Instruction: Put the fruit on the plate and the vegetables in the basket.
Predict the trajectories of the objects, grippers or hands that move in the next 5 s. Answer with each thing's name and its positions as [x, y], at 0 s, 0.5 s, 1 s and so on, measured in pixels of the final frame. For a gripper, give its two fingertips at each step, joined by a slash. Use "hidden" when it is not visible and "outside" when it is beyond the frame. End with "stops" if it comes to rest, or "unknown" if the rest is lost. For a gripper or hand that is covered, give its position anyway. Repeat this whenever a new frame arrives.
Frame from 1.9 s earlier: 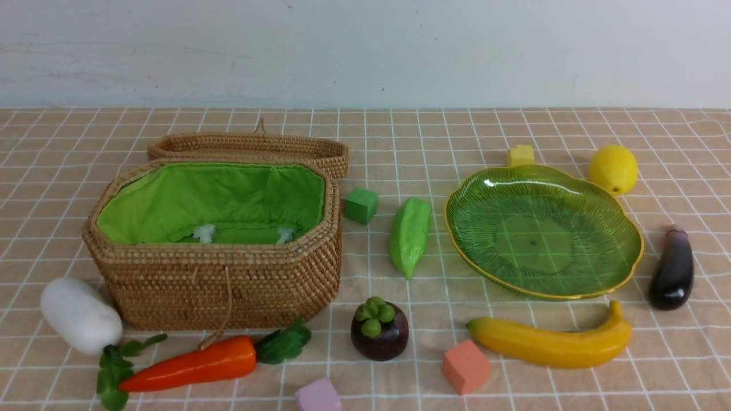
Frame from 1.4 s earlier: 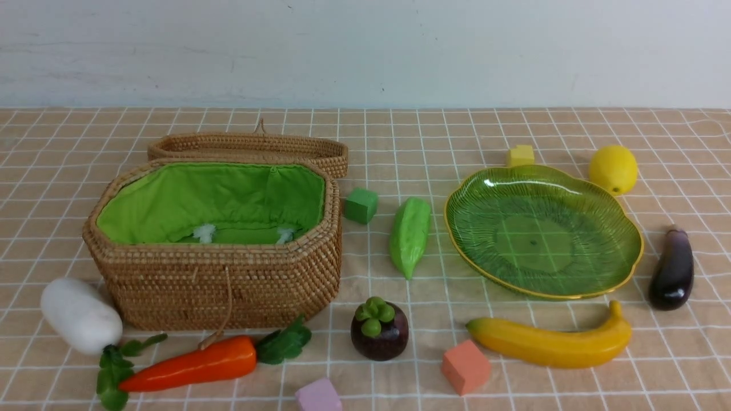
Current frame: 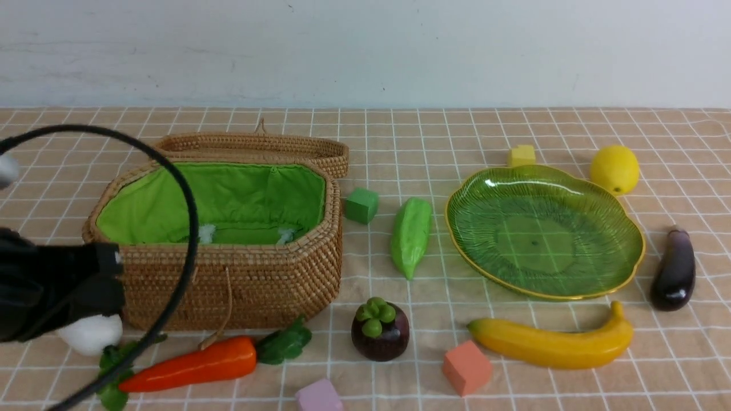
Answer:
white radish with leaves: [85, 322] [85, 322] [85, 322] [72, 330] [40, 338] [67, 254] [184, 159] [244, 224] [256, 237] stops
robot's left gripper: [117, 301]/[117, 301] [8, 292]/[8, 292] [23, 293]/[38, 284] [32, 314]/[76, 279] [22, 339]/[67, 313] outside/[8, 176] [281, 116]/[292, 161] [276, 121]/[287, 179] [221, 219]/[225, 223] [196, 398]/outside [184, 357]/[207, 398]
robot's right gripper: outside outside [698, 285]/[702, 277] outside outside outside outside outside outside outside outside

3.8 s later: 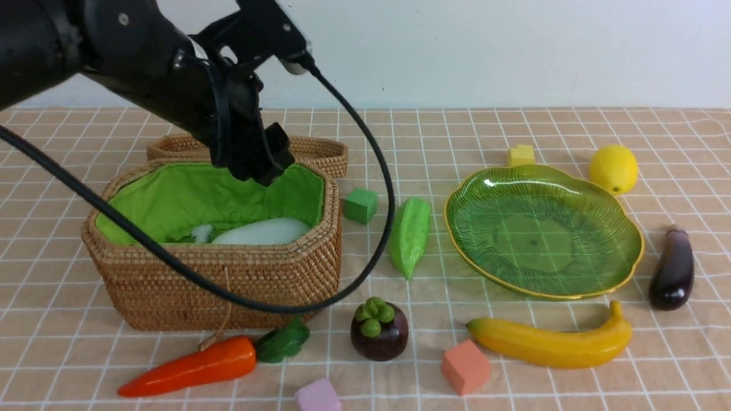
orange carrot with leaves: [212, 363] [214, 365] [216, 367] [214, 362] [198, 288] [212, 142] [213, 179] [215, 208] stops
green bitter gourd: [410, 236] [410, 236] [410, 236] [410, 236] [410, 236] [410, 236] [410, 236] [410, 236] [410, 236] [398, 191] [378, 117]
robot's left gripper: [256, 121]/[285, 163] [180, 405]/[180, 405] [189, 349]/[215, 400] [187, 387]/[198, 409] [158, 265]/[170, 296] [185, 138]/[198, 172] [206, 176]/[244, 206] [377, 210]/[384, 212] [399, 209]/[427, 218] [388, 237]/[422, 251] [398, 173]/[432, 183]

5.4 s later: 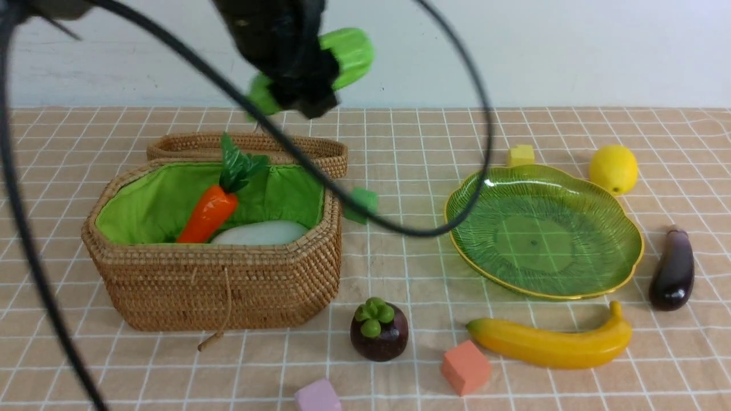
green bitter gourd: [311, 72] [192, 175] hidden hidden hidden hidden hidden hidden hidden hidden hidden
dark purple mangosteen: [379, 330] [379, 330] [379, 330] [379, 330] [379, 330] [382, 330] [396, 316] [489, 258] [522, 220] [520, 207] [514, 204]
robot's left gripper: [288, 69]/[316, 105] [180, 155]/[191, 198] [139, 98]/[174, 114] [68, 243]/[68, 243] outside outside outside outside [12, 338]/[12, 338] [17, 348]/[17, 348] [23, 358]/[23, 358]
robot's right gripper: outside outside outside [544, 267]/[552, 263] [383, 312]/[417, 284] [360, 352]/[402, 313] [377, 338]/[414, 303] [503, 212]/[548, 202] [526, 220]/[575, 202] [575, 349]/[582, 313] [549, 358]/[550, 320]

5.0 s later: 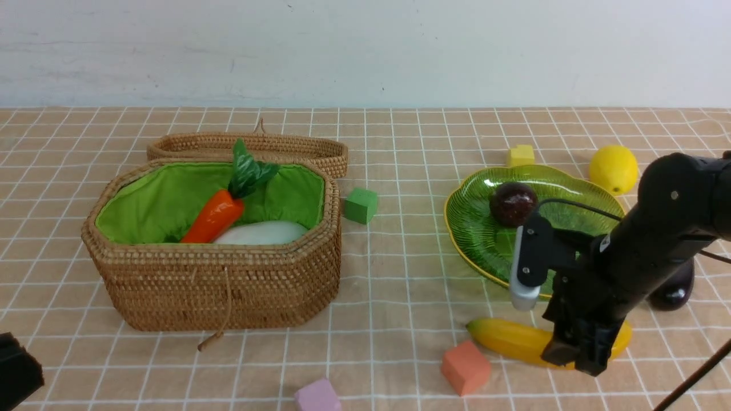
yellow banana: [553, 342] [562, 347] [549, 291] [537, 234] [539, 250] stops
dark purple eggplant: [673, 271] [673, 271] [673, 271] [673, 271] [673, 271] [676, 272] [592, 213] [375, 117] [218, 231] [225, 230] [232, 230]
robot's left gripper: [23, 358]/[23, 358] [23, 359]/[23, 359] [3, 323]/[3, 323] outside outside [5, 326]/[5, 326] [9, 326]/[10, 327] [61, 310]/[62, 310] [65, 322]/[65, 322] [61, 262]/[61, 262] [174, 228]/[174, 228]
robot's right gripper: [549, 358]/[550, 320] [556, 378]/[554, 352] [551, 274]/[558, 248] [517, 257]/[525, 234] [590, 208]/[635, 184] [654, 256]/[706, 275] [666, 264]/[702, 272] [325, 106]/[349, 89] [237, 192]/[262, 136] [618, 62]/[631, 59] [618, 120]/[668, 131]

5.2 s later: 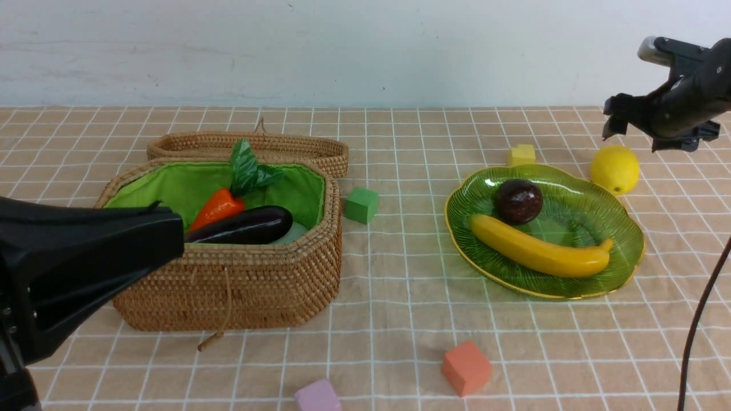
yellow lemon: [613, 170] [623, 174] [641, 146] [591, 189] [563, 213] stops
robot's left gripper: [177, 230]/[177, 231] [179, 232]/[179, 233] [179, 232]/[179, 233] [183, 243]/[184, 244] [152, 208]/[152, 209] [45, 328]/[45, 328] [75, 361]/[75, 361] [75, 360]/[75, 360] [74, 360]/[74, 360] [74, 360]/[74, 360] [68, 355]/[69, 355]
robot's right gripper: [608, 130]/[656, 141] [594, 166]/[636, 176] [609, 138]/[651, 146] [549, 177]/[592, 181] [584, 99]/[625, 103] outside outside outside outside outside outside

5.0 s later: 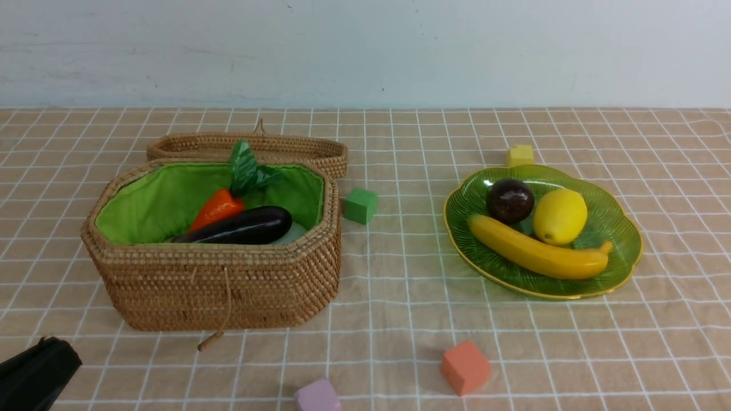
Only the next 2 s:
robot's left gripper: [68, 355]/[69, 355] outside outside stops

